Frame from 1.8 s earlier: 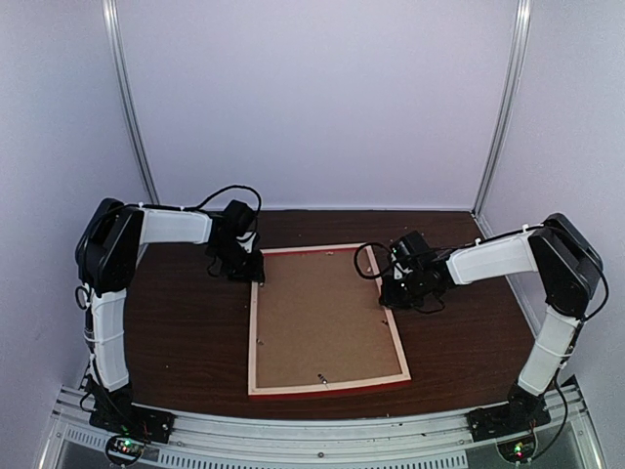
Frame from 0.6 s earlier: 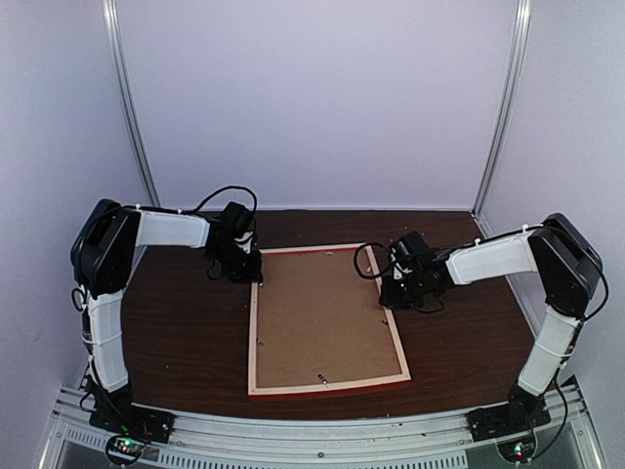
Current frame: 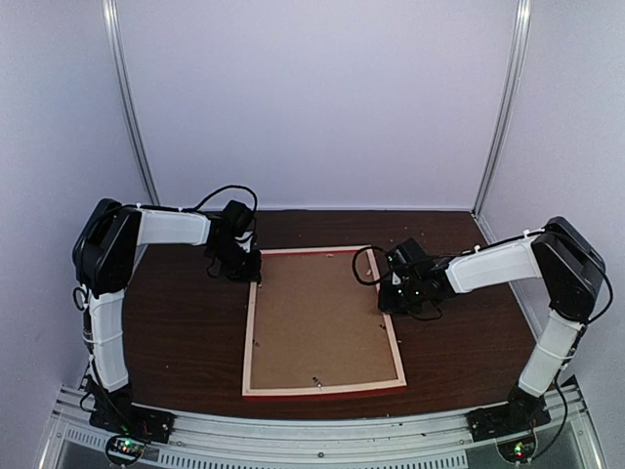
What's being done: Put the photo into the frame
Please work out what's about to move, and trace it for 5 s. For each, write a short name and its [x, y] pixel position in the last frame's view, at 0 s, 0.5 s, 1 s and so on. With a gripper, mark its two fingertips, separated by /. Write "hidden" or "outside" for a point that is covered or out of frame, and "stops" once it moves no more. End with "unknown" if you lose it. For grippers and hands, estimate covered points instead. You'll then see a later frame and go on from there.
wooden picture frame with brown backing: [318, 319] [317, 319] [317, 318] [314, 317] [311, 315] [311, 315] [310, 316] [309, 317] [305, 320] stops
robot's left gripper: [253, 282]/[261, 281] [251, 286]/[268, 285] [251, 286]/[262, 285] [251, 282]/[260, 281] [250, 278]/[261, 276] [250, 278]/[258, 276] [248, 276]/[257, 274] [246, 278]/[263, 273] [233, 289]/[256, 285] [223, 293]/[243, 293] [223, 288]/[241, 289]
robot's right gripper: [378, 305]/[384, 306] [377, 306]/[383, 307] [377, 306]/[383, 307] [375, 306]/[380, 307] [373, 307]/[379, 308] [373, 307]/[379, 308] [372, 307]/[378, 308] [370, 307]/[376, 308] [366, 307]/[372, 308] stops

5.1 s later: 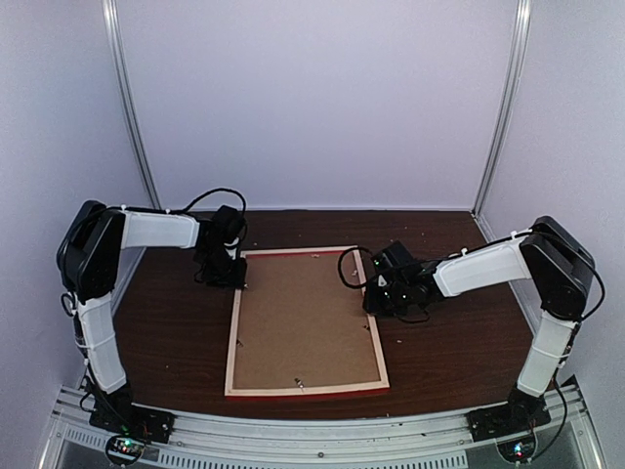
robot's left gripper: [224, 285]/[242, 287] [224, 279]/[243, 281] [228, 278]/[250, 279] [235, 283]/[255, 282] [233, 291]/[250, 290] [236, 291]/[248, 290] [237, 291]/[245, 291] [237, 290]/[244, 290] [231, 285]/[248, 287] [227, 288]/[249, 290] [222, 276]/[249, 279]

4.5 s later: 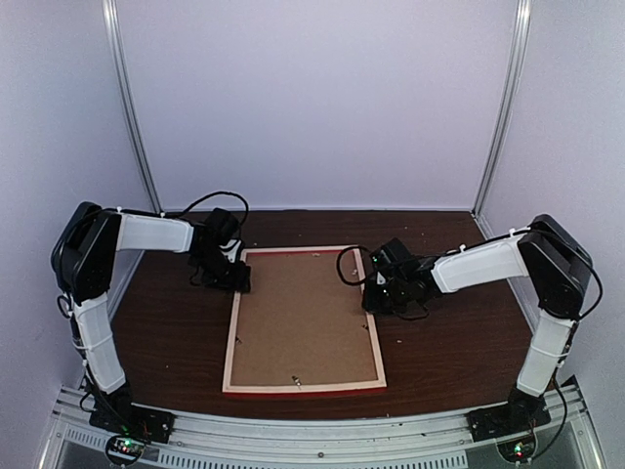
wooden picture frame with brown backing: [302, 318] [310, 318] [318, 318] [321, 319] [319, 315] [316, 311] [316, 320] [319, 330] stops
robot's left gripper: [227, 288]/[249, 290] [222, 276]/[249, 279] [233, 260]/[259, 267] [250, 260]/[270, 271] [255, 265]/[264, 269] [228, 280]/[236, 282] [216, 311]/[228, 311] [215, 351]/[235, 354] [195, 324]/[227, 331] [215, 309]/[234, 313] [222, 313]/[234, 315]
robot's right gripper: [363, 306]/[369, 306] [370, 299]/[375, 299] [374, 294]/[383, 291] [377, 293]/[395, 289] [399, 303]/[419, 300] [411, 315]/[436, 315] [397, 324]/[422, 325] [386, 312]/[410, 310] [390, 298]/[415, 295] [399, 319]/[422, 318] [388, 328]/[412, 328]

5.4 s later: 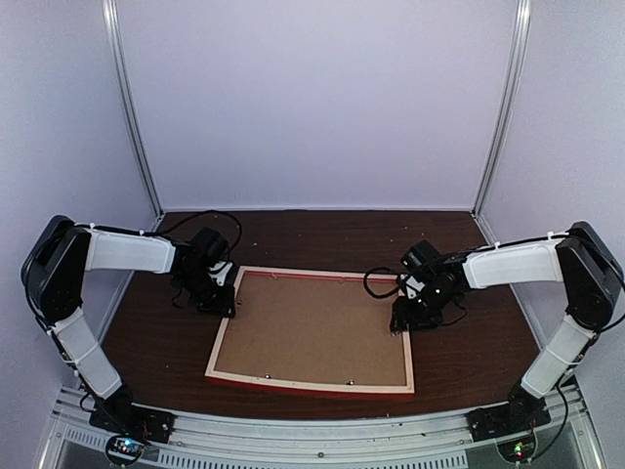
robot's right gripper: [391, 329]/[409, 329] [392, 334]/[408, 330] [397, 334]/[408, 331] [398, 332]/[408, 330] [396, 333]/[409, 329] [400, 335]/[409, 332] [398, 331]/[408, 329] [395, 325]/[405, 323] [398, 320]/[405, 319] [402, 319]/[410, 316] [397, 322]/[408, 319]

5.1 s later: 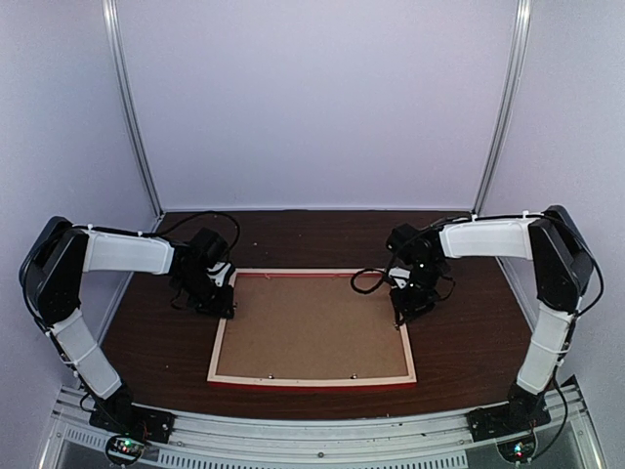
robot's right gripper: [398, 324]/[409, 320] [398, 324]/[408, 318] [396, 329]/[406, 324] [393, 329]/[406, 325] [397, 328]/[408, 324] [395, 321]/[407, 319] [396, 314]/[405, 313] [397, 307]/[408, 308] [402, 309]/[412, 307] [402, 313]/[413, 310] [401, 314]/[413, 310]

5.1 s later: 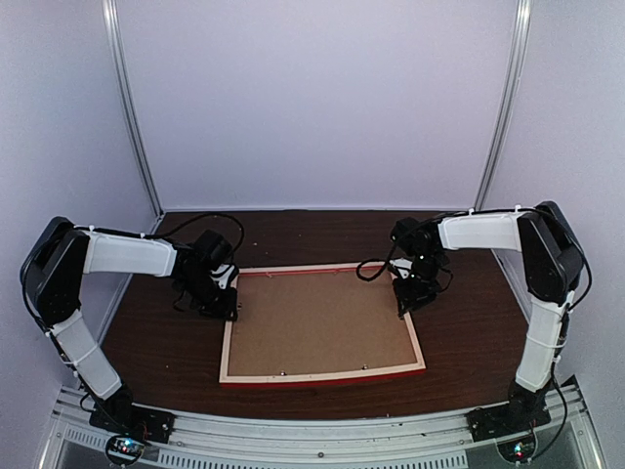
robot's right gripper: [401, 314]/[413, 310] [401, 315]/[416, 310] [402, 317]/[419, 313] [400, 321]/[419, 316] [402, 322]/[423, 318] [402, 327]/[423, 322] [400, 327]/[420, 322] [399, 329]/[418, 324] [394, 326]/[413, 322] [390, 322]/[408, 319] [386, 321]/[406, 318]

